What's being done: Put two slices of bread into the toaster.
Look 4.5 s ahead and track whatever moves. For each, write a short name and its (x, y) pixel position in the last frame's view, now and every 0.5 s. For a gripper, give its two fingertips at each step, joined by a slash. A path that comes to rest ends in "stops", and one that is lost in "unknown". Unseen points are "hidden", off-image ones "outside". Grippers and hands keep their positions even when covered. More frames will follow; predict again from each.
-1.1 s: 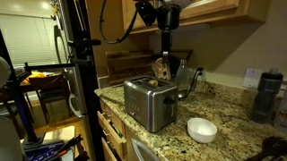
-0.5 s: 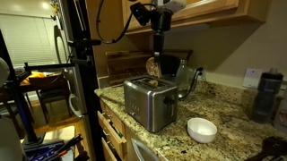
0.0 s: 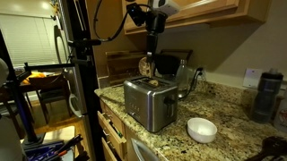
slice of bread: (146, 68) (146, 71) (145, 72) (145, 72) (144, 72) (143, 73) hidden hidden hidden hidden
gripper: (150, 63)/(150, 63) (150, 66)/(150, 66) (152, 67)/(152, 68) (152, 67)/(152, 67) (149, 67)/(149, 67) (148, 68)/(149, 69) (149, 67)/(149, 69) stops

